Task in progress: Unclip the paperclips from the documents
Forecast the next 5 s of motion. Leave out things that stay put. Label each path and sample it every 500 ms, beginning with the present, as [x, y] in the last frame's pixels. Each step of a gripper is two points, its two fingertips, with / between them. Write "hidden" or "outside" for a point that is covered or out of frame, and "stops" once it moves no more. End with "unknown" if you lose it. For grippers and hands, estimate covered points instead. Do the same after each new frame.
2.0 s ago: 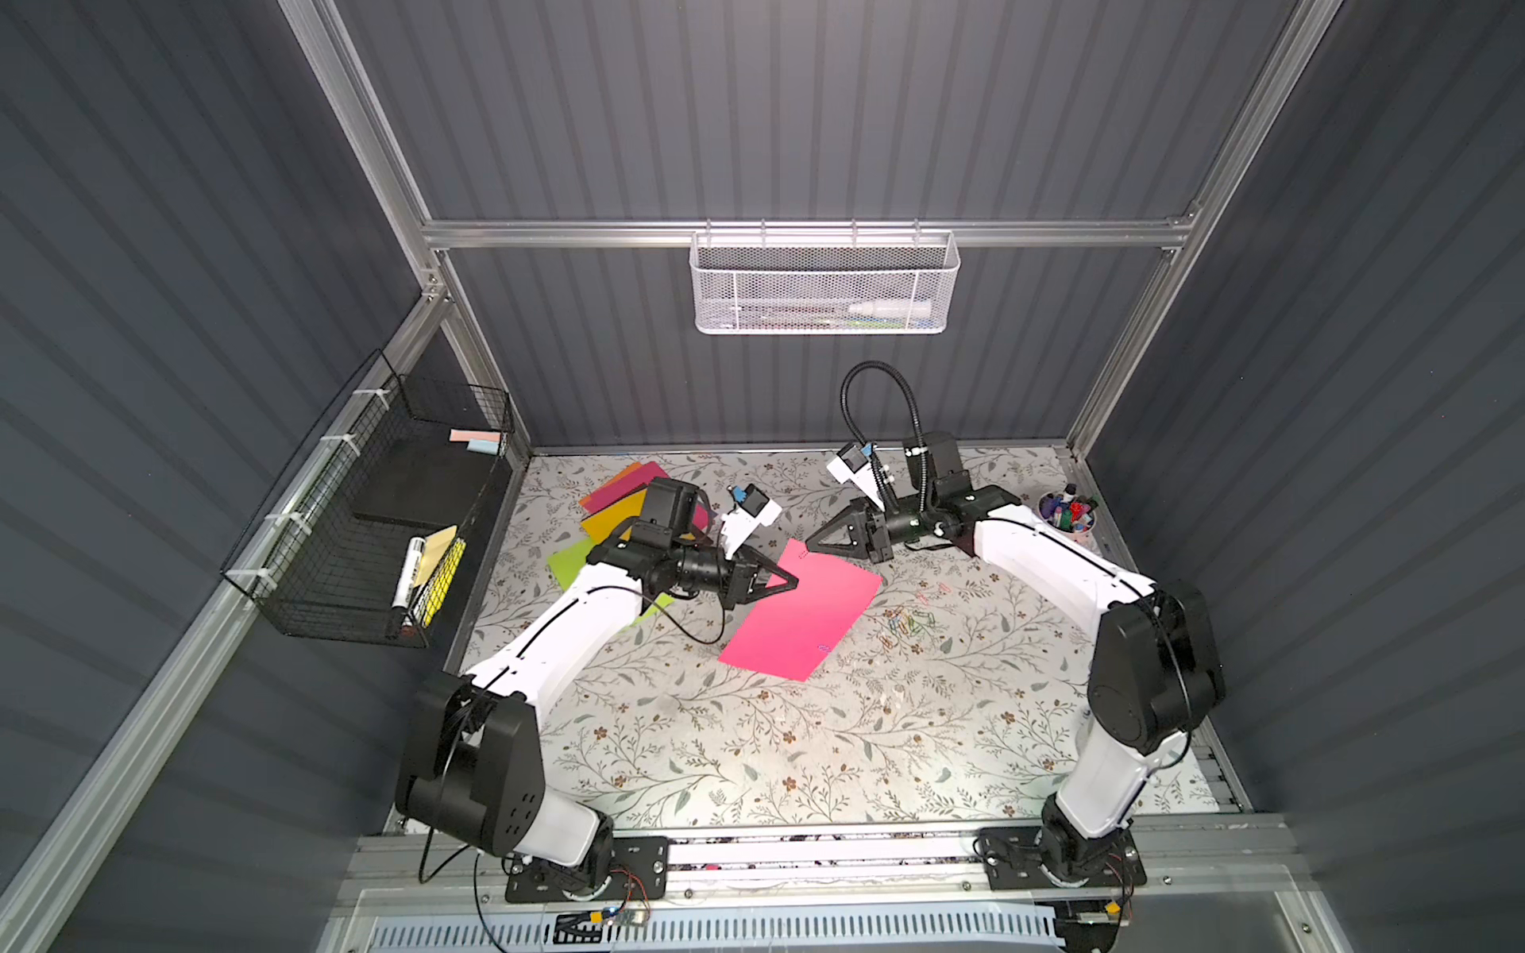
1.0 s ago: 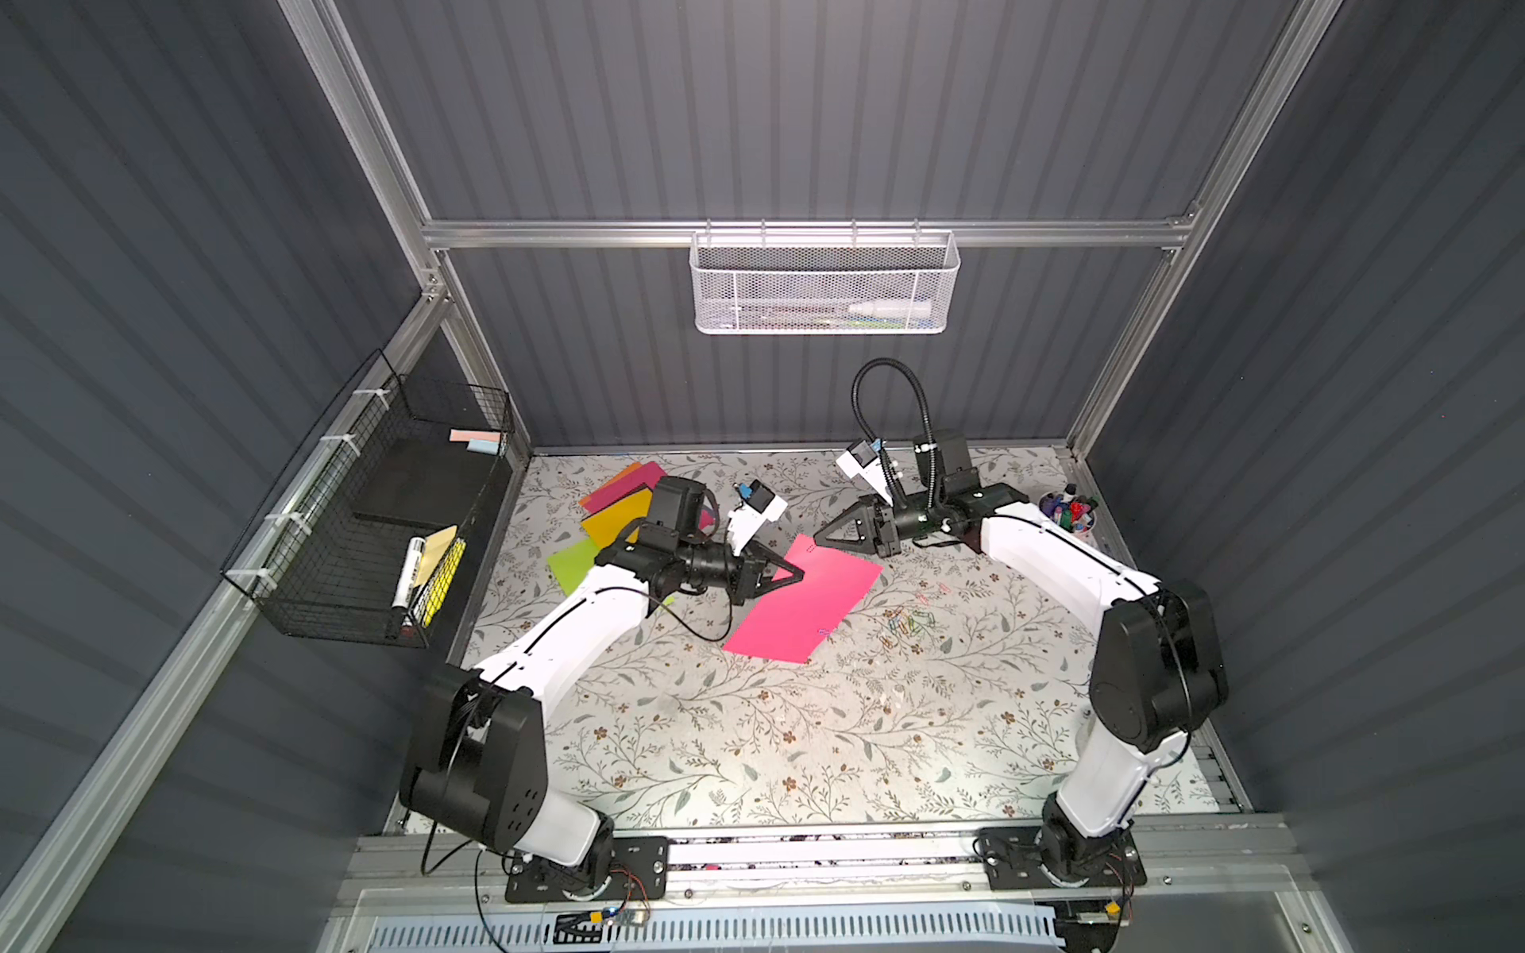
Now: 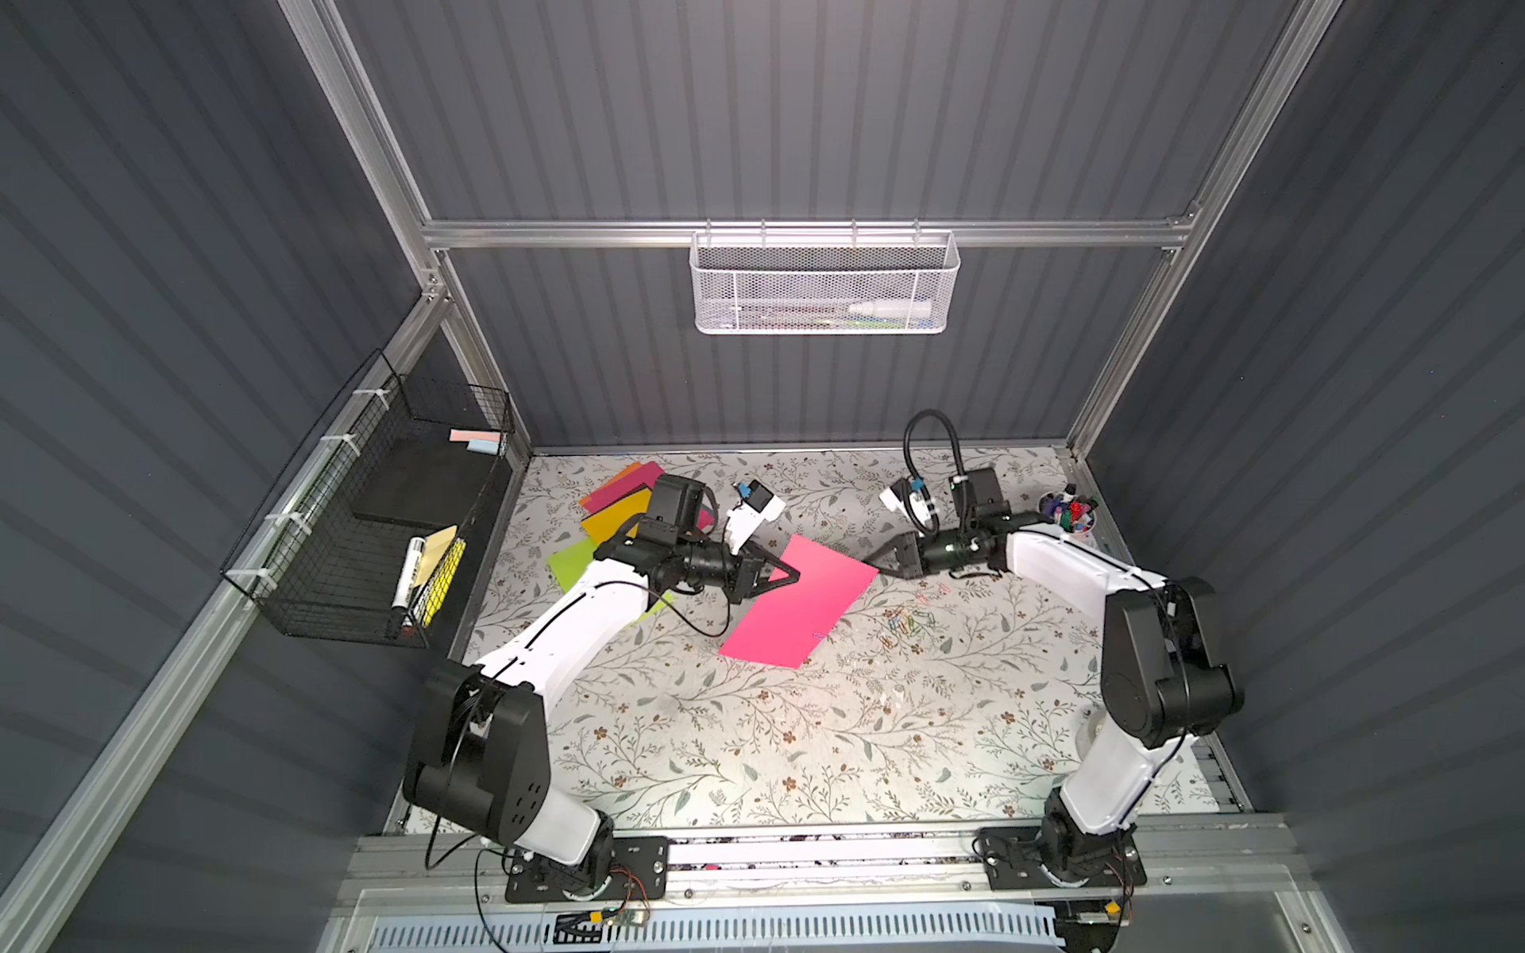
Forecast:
pink paper document: [798, 600] [801, 569] [804, 549] [804, 546] [801, 546] [799, 536] stops
robot's left gripper: [798, 575]/[798, 576] [792, 551]/[792, 552] [787, 525]/[787, 525] [786, 524]/[786, 524] [781, 521]/[781, 521] [779, 516]/[783, 530] [780, 528]/[780, 528] stops
robot's right gripper: [864, 568]/[864, 568] [881, 619]/[900, 621] [861, 590]/[868, 572] [834, 581]/[832, 559] [829, 578]/[829, 575] [832, 571]/[832, 570] [833, 573]/[833, 570] [838, 571]/[838, 569] [845, 567]/[844, 566] [839, 569]/[836, 561] [834, 571]/[832, 566]

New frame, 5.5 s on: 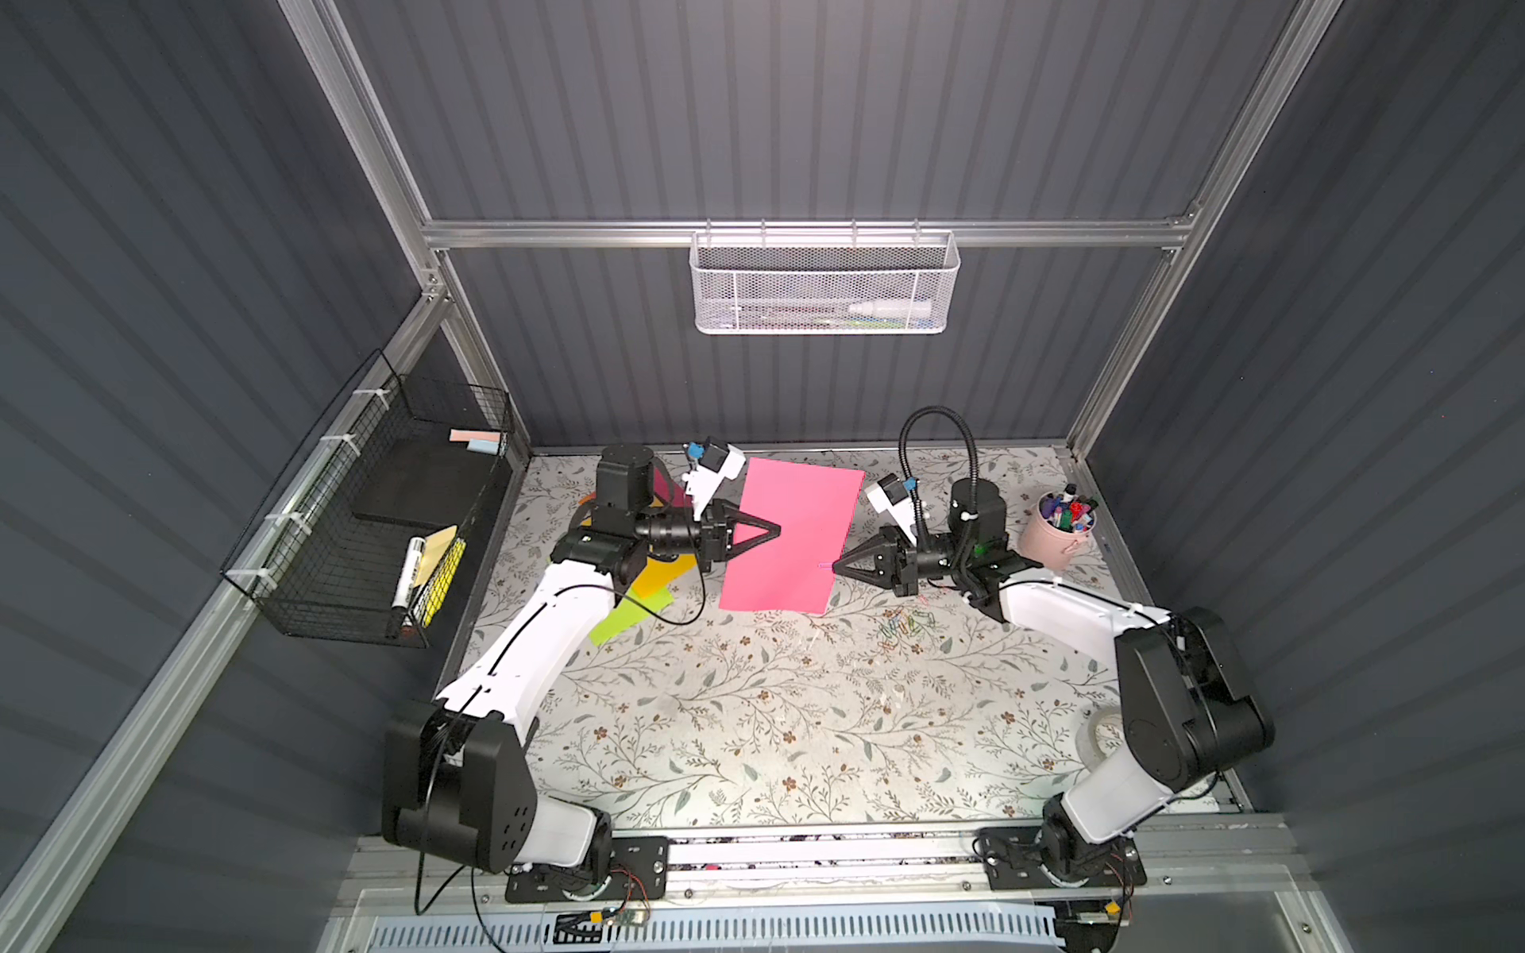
pink paper document: [789, 536] [787, 532] [776, 521] [765, 510] [702, 523] [663, 532] stops
lime-green paper document: [610, 588] [610, 588] [610, 588] [610, 588] [610, 588] [610, 588] [628, 604] [672, 643] [714, 674] [732, 672] [735, 672]
robot's left gripper: [777, 531]/[777, 531] [775, 527]/[776, 528] [775, 528]/[775, 528] [751, 503]/[752, 503] [661, 500]/[661, 500] [589, 525]/[630, 501] [592, 583]/[612, 569] [633, 618]/[653, 602] [714, 677]/[738, 662] [719, 632]/[759, 608] [687, 689]/[722, 650]
robot's right gripper: [834, 568]/[834, 567] [837, 567]/[837, 567] [842, 566]/[841, 564] [853, 572]/[853, 572] [876, 622]/[885, 624] [875, 618]/[891, 621] [865, 604]/[881, 606] [869, 598]/[884, 598] [863, 600]/[877, 601] [812, 605]/[831, 605] [777, 605]/[800, 605]

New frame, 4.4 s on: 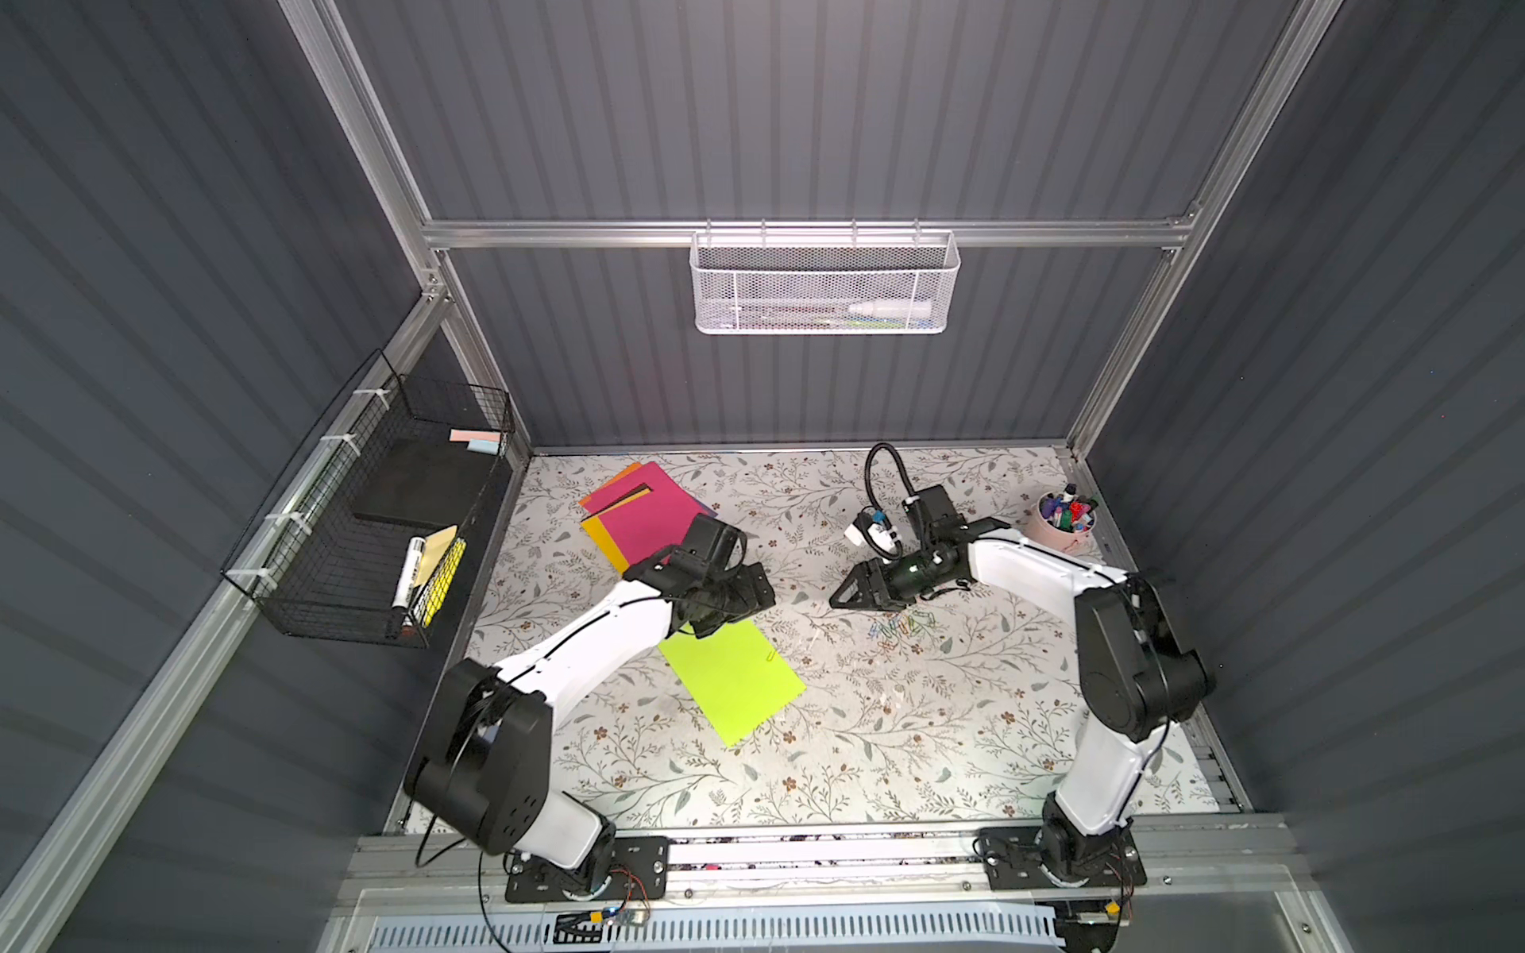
lime-green paper document: [732, 672] [734, 672] [741, 667] [763, 644] [780, 636] [794, 634] [801, 631] [808, 624] [812, 612] [810, 593] [805, 584]
robot's left gripper: [729, 615]/[772, 593] [685, 695]/[721, 657] [684, 688]/[717, 650] [716, 640]/[749, 614] [736, 627]/[764, 610] [745, 627]/[771, 612] [755, 626]/[777, 615] [771, 626]/[791, 618] [767, 631]/[798, 619] [753, 582]/[786, 571] [778, 557]/[796, 554]
robot's right gripper: [829, 605]/[847, 606] [781, 604]/[803, 604] [775, 611]/[799, 611] [778, 613]/[804, 613] [784, 607]/[819, 609] [799, 605]/[837, 609] [804, 603]/[842, 609] [786, 596]/[821, 605] [800, 601]/[812, 605] [810, 549]/[819, 554] [798, 559]/[805, 564]

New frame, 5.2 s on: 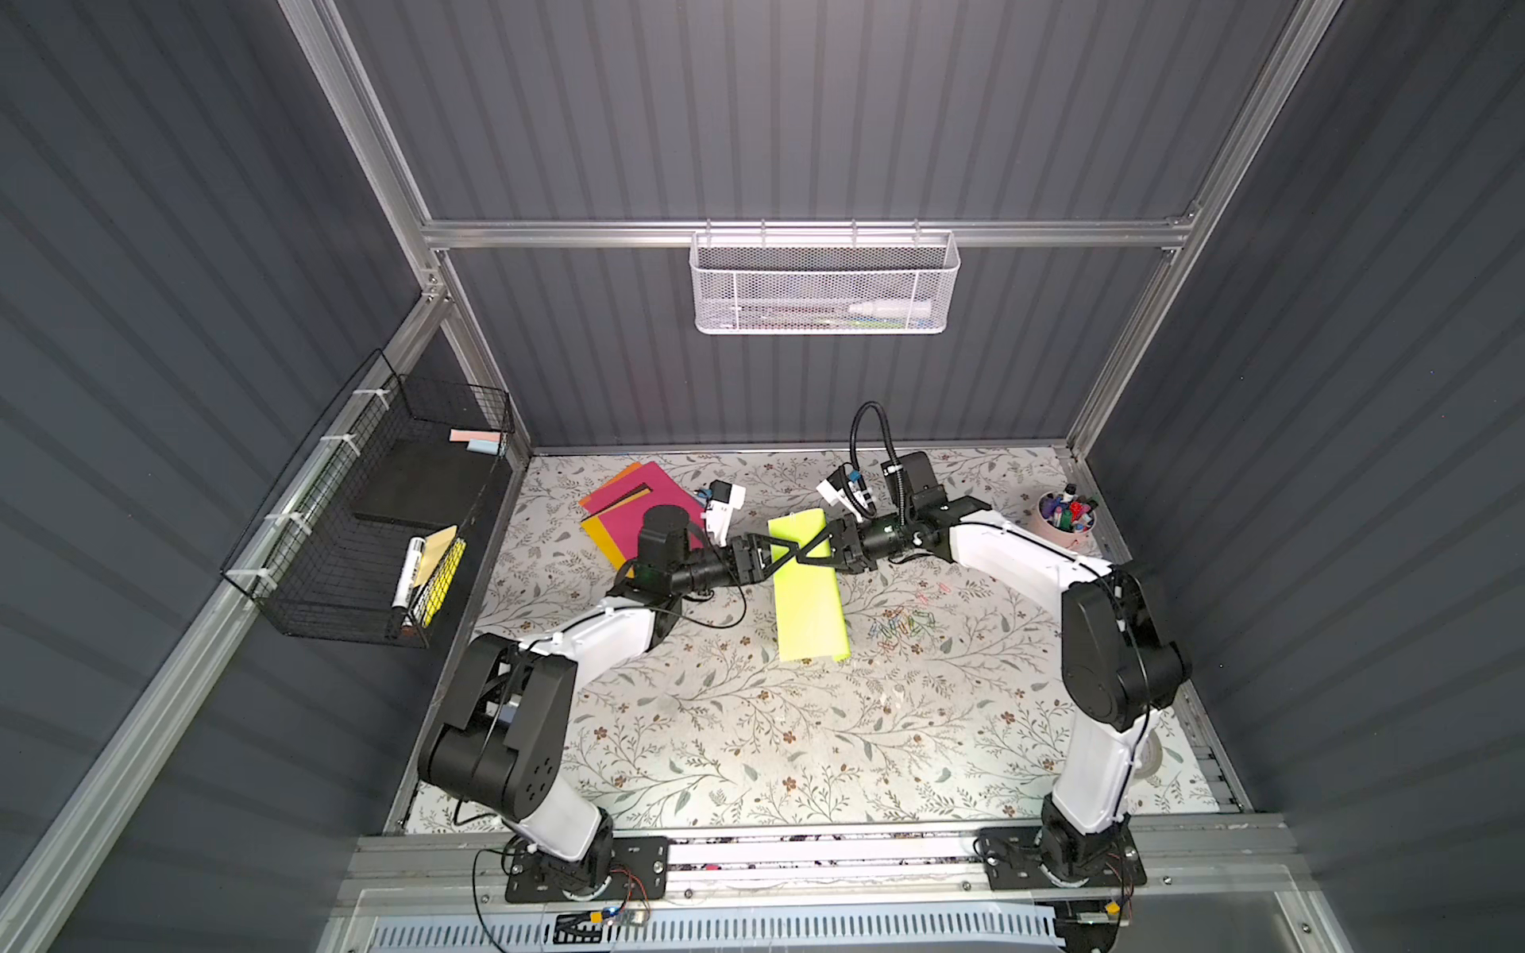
lime-green paper document: [805, 586] [796, 591] [798, 593] [792, 598] [789, 602] [789, 606] [786, 610] [791, 600] [798, 574] [795, 557] [793, 554]
robot's left gripper: [781, 550]/[796, 548] [786, 547]/[787, 547] [787, 553]/[787, 553] [783, 568]/[784, 568] [787, 571]/[787, 571] [788, 574]/[789, 574] [788, 579]/[788, 579] [789, 569]/[790, 569] [790, 541]/[790, 542] [780, 522]/[780, 522] [781, 527]/[781, 527]
robot's right gripper: [797, 559]/[803, 563] [791, 565]/[799, 569] [832, 569]/[851, 571] [840, 542]/[848, 530] [806, 551]/[805, 544] [806, 547]/[806, 546] [813, 537]/[813, 536] [858, 556]/[858, 556] [872, 605]/[887, 605] [853, 600]/[859, 590] [841, 553]/[841, 535]

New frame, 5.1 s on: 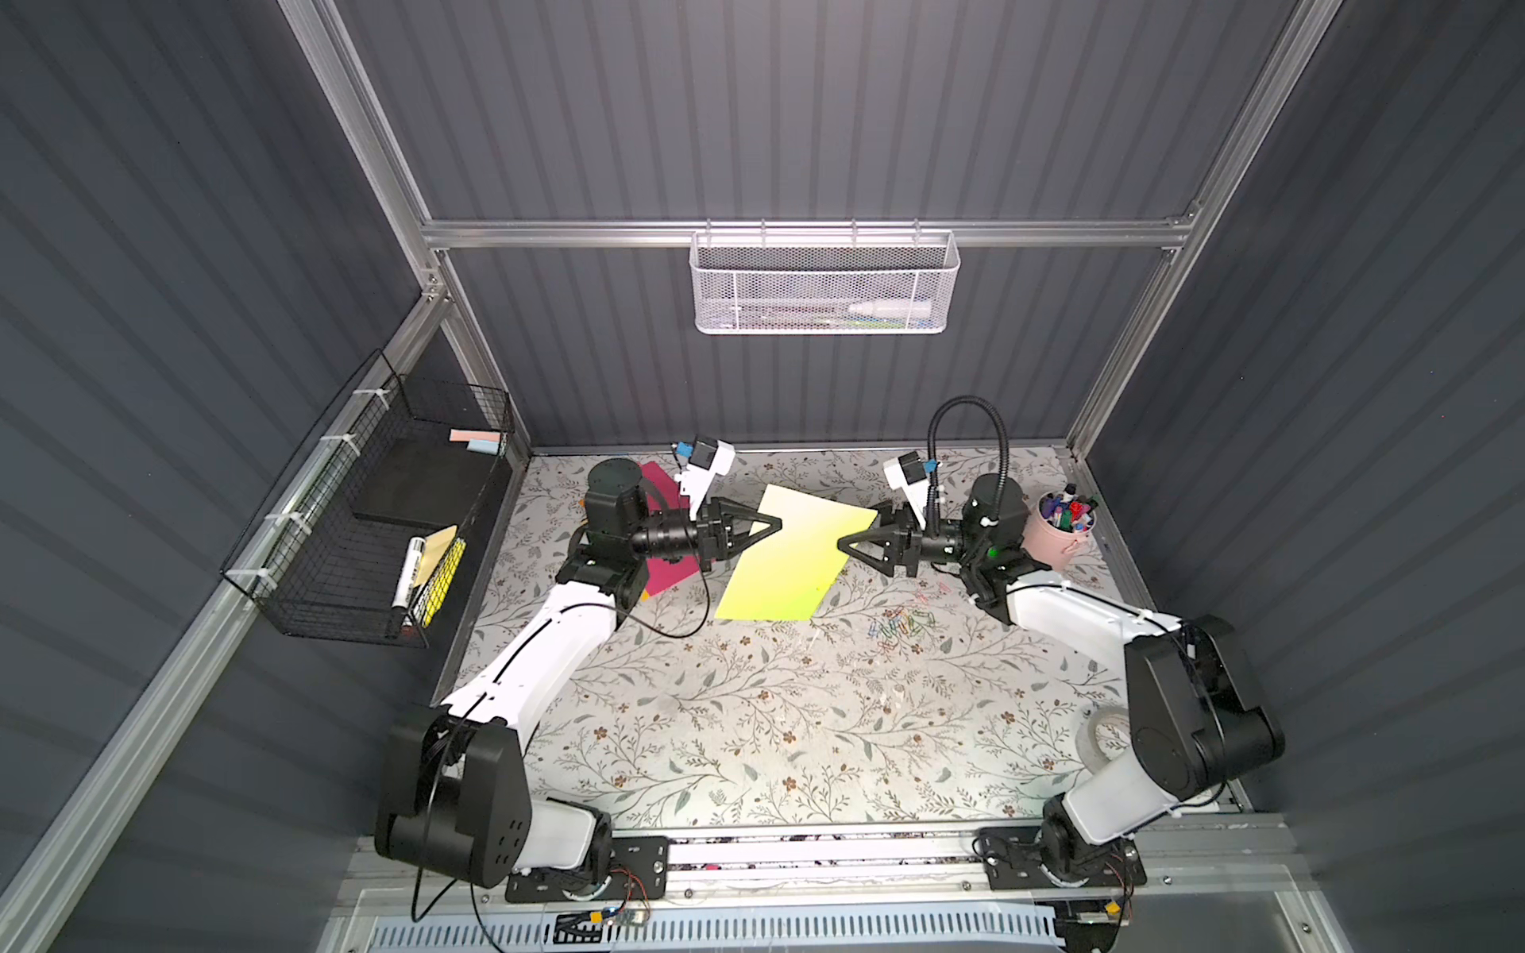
lime-green paper document: [793, 555] [790, 547] [786, 540] [782, 535] [783, 532] [783, 534] [782, 538] [770, 523] [732, 506] [684, 519] [673, 531]
robot's left gripper: [781, 528]/[782, 528] [779, 524]/[784, 539] [781, 543]/[781, 544] [777, 536]/[777, 536] [777, 536]/[777, 536] [773, 535]/[774, 535] [771, 535]/[771, 535] [762, 528]/[762, 528] [716, 504]/[717, 504] [670, 513]/[670, 513] [610, 523]/[650, 498]
robot's right gripper: [837, 543]/[837, 524] [825, 526]/[825, 525] [827, 520]/[822, 507] [832, 561]/[827, 552] [824, 567]/[821, 562] [822, 562]/[822, 562] [824, 566]/[823, 565] [836, 557]/[836, 556] [855, 578]/[855, 578] [878, 625]/[893, 628] [887, 630]/[913, 630]

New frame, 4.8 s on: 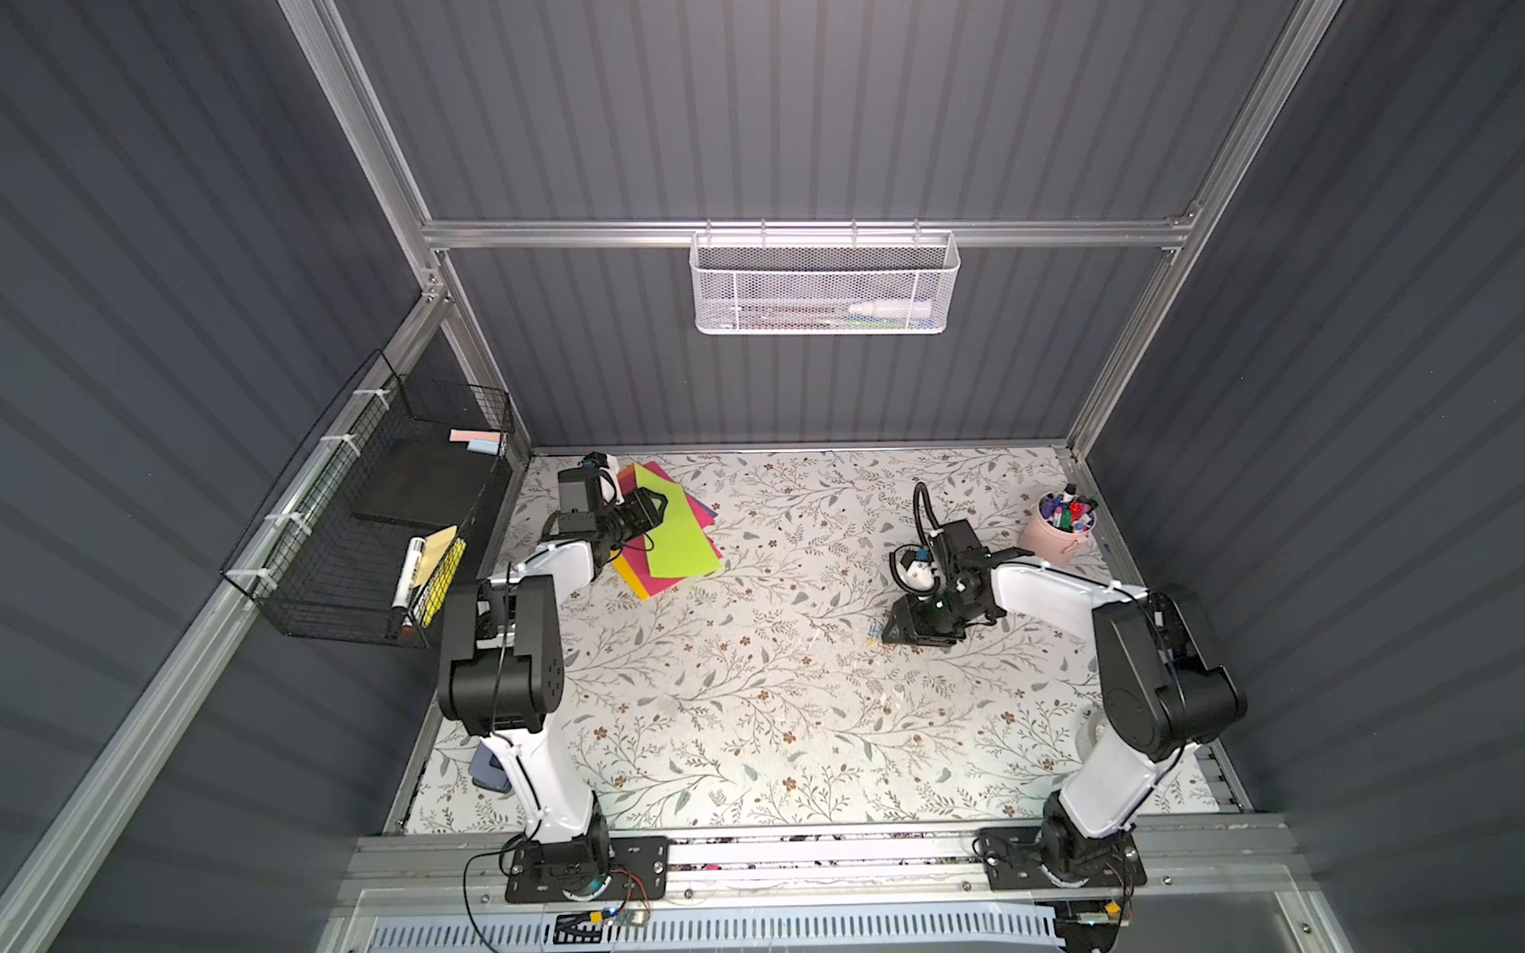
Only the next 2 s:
robot's left gripper: [639, 508]/[660, 497] [572, 501]/[622, 479] [566, 504]/[627, 498] [573, 506]/[634, 504] [582, 504]/[642, 504]
robot's right gripper: [885, 639]/[908, 640] [882, 594]/[927, 586] [922, 561]/[975, 550] [952, 575]/[1007, 566] [966, 573]/[1021, 570]

